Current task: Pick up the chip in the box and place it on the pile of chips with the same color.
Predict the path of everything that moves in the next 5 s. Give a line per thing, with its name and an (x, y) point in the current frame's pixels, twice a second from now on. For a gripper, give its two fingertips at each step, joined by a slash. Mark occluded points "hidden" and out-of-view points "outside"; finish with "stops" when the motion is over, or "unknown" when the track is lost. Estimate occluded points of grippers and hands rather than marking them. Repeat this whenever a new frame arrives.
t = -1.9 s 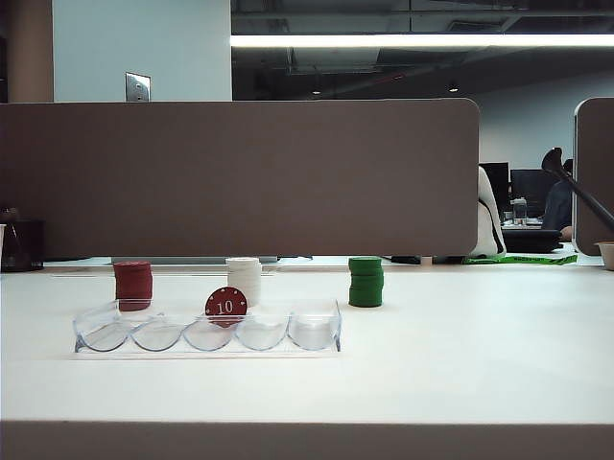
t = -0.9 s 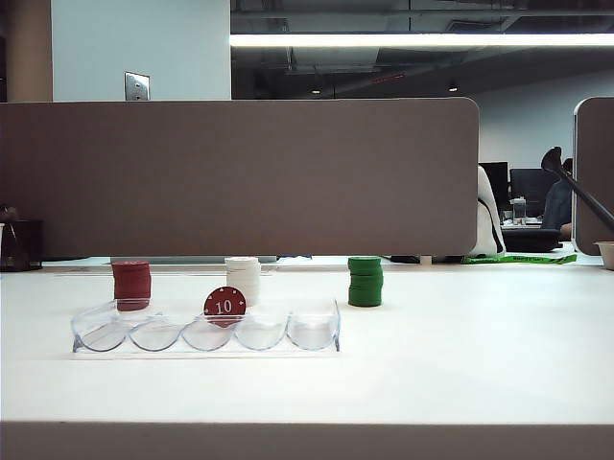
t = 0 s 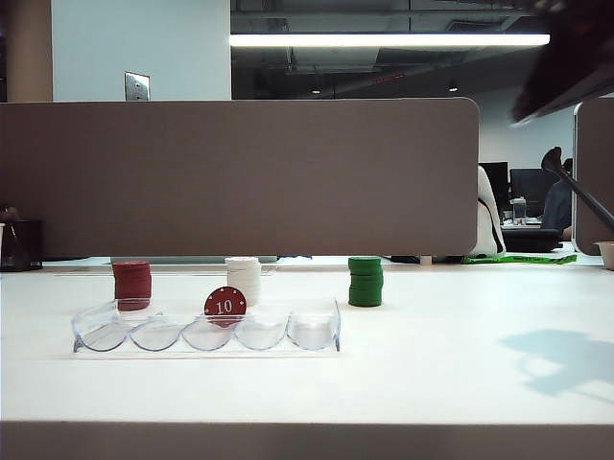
robot's left gripper: outside (21, 33)/(22, 32) (30, 34)/(31, 33) (25, 46)/(26, 45) (33, 78)/(34, 77) (78, 104)/(86, 101) (195, 186)/(194, 190) (211, 197)/(213, 205) (225, 219)/(228, 225) (221, 229)/(222, 234) (221, 254)/(223, 259)
robot's right gripper: (519, 117)/(519, 117) (462, 86)/(462, 86) (466, 85)/(466, 85) (457, 109)/(457, 109) (456, 105)/(456, 105) (453, 99)/(453, 99) (450, 116)/(450, 116) (450, 122)/(450, 122) stops

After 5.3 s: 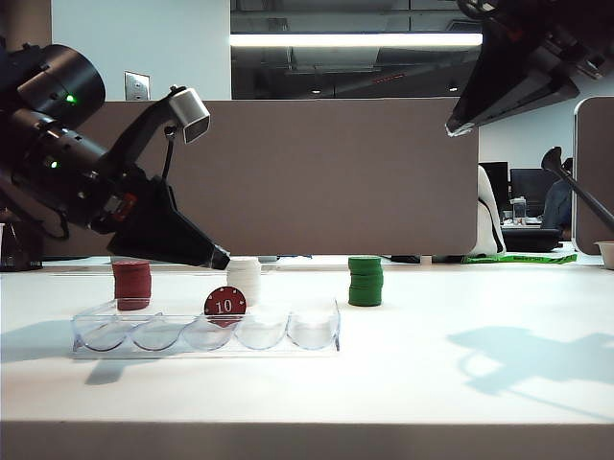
robot's left gripper: (222, 257)/(224, 264) (226, 259)/(231, 266) (216, 265)/(222, 273) (212, 259)/(218, 265) (226, 260)/(232, 264) (222, 271)/(228, 274) (222, 284)/(227, 288) (224, 286)/(229, 289) stops

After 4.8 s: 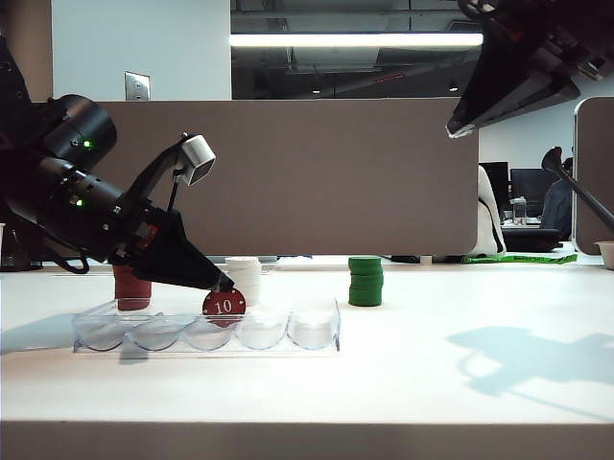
red poker chip marked 10: (224, 307) (221, 307) (225, 305) (235, 227) (171, 197) (132, 217) (129, 241) (132, 247) stops
robot's left gripper: (225, 286)/(228, 287) (226, 286)/(228, 287) (227, 286)/(227, 286) (240, 216)/(241, 216) (154, 163)/(155, 162) (116, 216)/(117, 215) (116, 228)/(118, 227) (118, 234)/(119, 233) (121, 239)/(123, 237) stops
robot's right gripper: (453, 128)/(453, 128) (454, 130)/(454, 130) (454, 130)/(454, 130) (454, 130)/(454, 130) (454, 130)/(454, 130) (454, 130)/(454, 130) (454, 130)/(454, 130) (455, 131)/(455, 131) (454, 131)/(454, 131) (433, 112)/(433, 112) (433, 112)/(433, 112)

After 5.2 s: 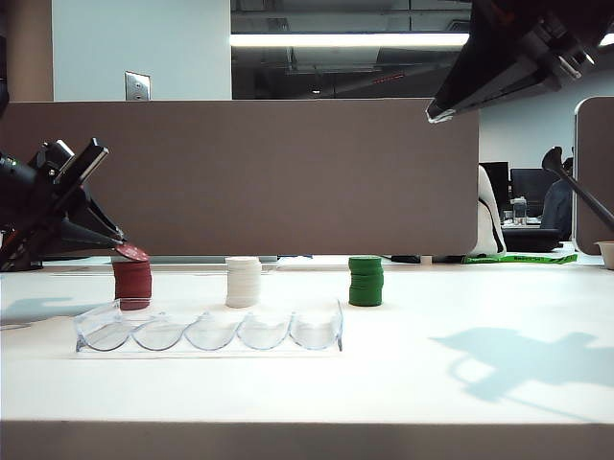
robot's left gripper: (117, 241)/(121, 237) (114, 243)/(118, 239) (117, 207)/(118, 206) (63, 105)/(64, 105) (10, 53)/(11, 53) outside outside outside outside outside outside
robot's right gripper: (433, 112)/(433, 112) (433, 112)/(433, 112) (468, 117)/(468, 117) (567, 44)/(567, 44) outside outside outside outside outside outside outside

